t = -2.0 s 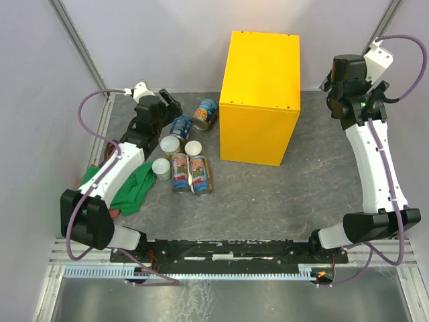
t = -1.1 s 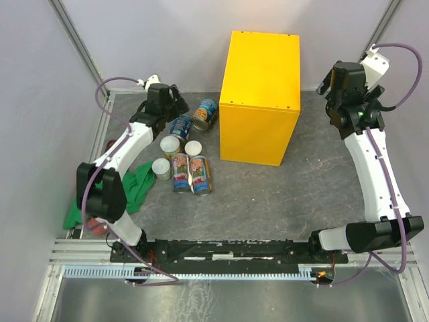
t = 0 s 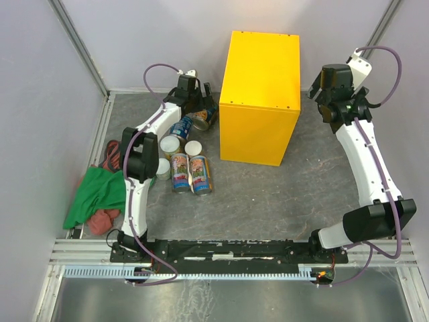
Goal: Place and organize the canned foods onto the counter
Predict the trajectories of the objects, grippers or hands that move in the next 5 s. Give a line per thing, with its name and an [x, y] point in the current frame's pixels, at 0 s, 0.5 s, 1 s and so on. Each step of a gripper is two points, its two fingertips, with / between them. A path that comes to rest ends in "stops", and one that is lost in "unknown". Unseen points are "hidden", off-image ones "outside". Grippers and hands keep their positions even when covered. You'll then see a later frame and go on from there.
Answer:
blue soup can with food picture: [205, 115] [205, 115] [208, 117] [213, 119] [213, 120] [213, 124] [212, 130] [212, 126] [211, 127] [207, 117] [198, 110]
robot's left gripper: [196, 108]/[214, 104] [198, 109]/[215, 106] [203, 112]/[220, 109] [209, 116]/[227, 115] [211, 117]/[226, 116] [210, 121]/[225, 119] [208, 127]/[223, 124] [205, 121]/[221, 118] [201, 125]/[218, 121] [195, 113]/[212, 110] [185, 109]/[203, 104]
robot's right gripper: [319, 92]/[342, 105] [316, 89]/[339, 103] [314, 89]/[337, 103] [313, 89]/[336, 102] [309, 89]/[331, 102] [308, 90]/[330, 103] [314, 92]/[337, 106] [313, 100]/[336, 114] [317, 89]/[341, 104] [310, 103]/[333, 117] [302, 114]/[325, 128]

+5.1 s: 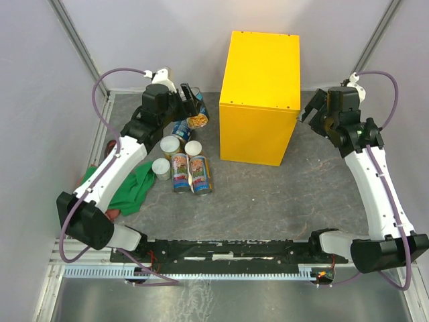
blue soup can with food picture: [196, 108] [191, 86] [191, 67] [204, 58] [236, 63] [249, 68] [256, 71] [253, 69] [253, 66] [253, 64] [249, 60]
blue soup can: [182, 131] [183, 129] [182, 129] [177, 128] [169, 125] [168, 125] hidden [168, 125] stops
yellow box: [259, 97] [252, 97] [241, 95] [233, 95] stops
robot's left gripper: [182, 106]/[201, 102] [167, 76]/[188, 71] [159, 51]/[181, 45] [189, 49]/[210, 45] [216, 12]/[216, 12] [221, 34]/[230, 33] [229, 45]/[243, 44] [235, 49]/[246, 48] [240, 49]/[248, 49] [241, 49]/[248, 49] [229, 53]/[236, 52]
robot's right gripper: [300, 115]/[322, 129] [281, 115]/[305, 125] [261, 116]/[286, 122] [242, 117]/[266, 118] [233, 119]/[257, 117] [248, 98]/[275, 98] [255, 66]/[275, 80] [249, 62]/[264, 81] [249, 57]/[262, 78] [246, 56]/[259, 76] [242, 56]/[255, 69]

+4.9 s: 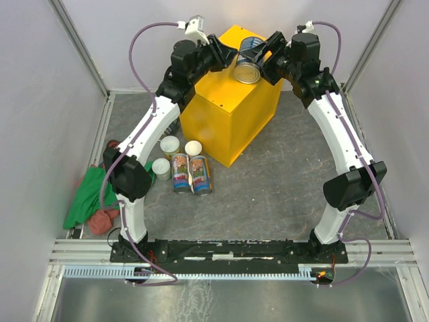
blue soup can with food picture: [249, 60] [249, 60] [250, 62] [252, 62] [248, 55] [245, 49] [245, 47] stops
robot's left gripper: [232, 52]/[238, 51] [228, 54]/[235, 51] [229, 54]/[236, 51] [229, 58]/[235, 55] [226, 62]/[232, 59] [217, 61]/[224, 57] [212, 63]/[219, 59] stops
robot's right gripper: [244, 56]/[255, 70] [242, 62]/[259, 66] [241, 69]/[261, 64] [240, 73]/[262, 66] [237, 64]/[260, 59] [232, 59]/[257, 54] [236, 67]/[260, 63] [245, 73]/[266, 71] [249, 71]/[257, 71] [242, 72]/[255, 71] [238, 67]/[252, 66]

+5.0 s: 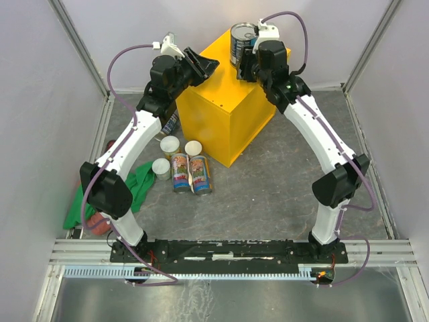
blue soup can with food picture: [243, 45] [241, 38] [240, 34] stops
robot's left gripper: [212, 66]/[218, 62] [211, 66]/[218, 62] [193, 65]/[201, 60] [161, 81]/[173, 70] [139, 114]/[149, 100] [146, 118]/[159, 107] [148, 116]/[163, 110] [154, 117]/[169, 112] [157, 119]/[173, 115] [157, 120]/[174, 116] [162, 122]/[179, 118]
robot's right gripper: [238, 66]/[252, 66] [235, 59]/[249, 59] [236, 52]/[250, 53] [232, 52]/[250, 53] [230, 63]/[251, 62] [233, 71]/[255, 70] [240, 75]/[262, 75] stops

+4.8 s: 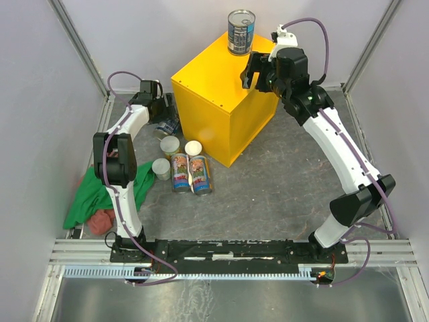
blue soup can with food picture: [241, 32] [241, 32] [243, 32] [246, 32] [250, 32] stops
blue soup can: [167, 126] [171, 127] [175, 129] [180, 131] [184, 131] stops
yellow box: [229, 95] [229, 95] [231, 95] [234, 95] [238, 95] stops
robot's left gripper: [160, 122]/[176, 118] [166, 124]/[182, 120] [170, 129]/[187, 123] [176, 130]/[193, 125] [182, 129]/[198, 125] [177, 132]/[193, 127] [181, 109]/[181, 109] [174, 124]/[188, 119] [177, 133]/[192, 128] [177, 133]/[194, 127] [179, 135]/[196, 130]

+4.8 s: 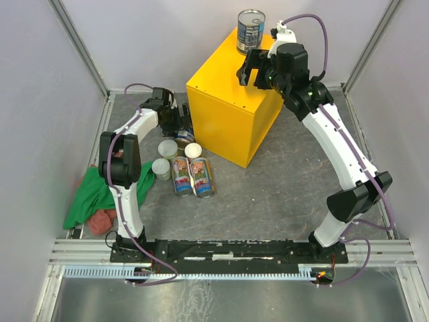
blue soup can: [185, 134] [185, 134] [185, 134] [179, 131] [171, 124] [167, 116] [161, 103] [160, 83] [167, 68] [176, 55] [186, 41]
robot's left gripper: [178, 135]/[195, 129] [181, 134]/[197, 129] [180, 133]/[195, 128] [171, 134]/[186, 128] [163, 123]/[179, 117] [158, 116]/[174, 109] [152, 105]/[169, 98] [149, 85]/[166, 76] [154, 72]/[172, 64] [159, 58]/[178, 52] [170, 35]/[190, 32]

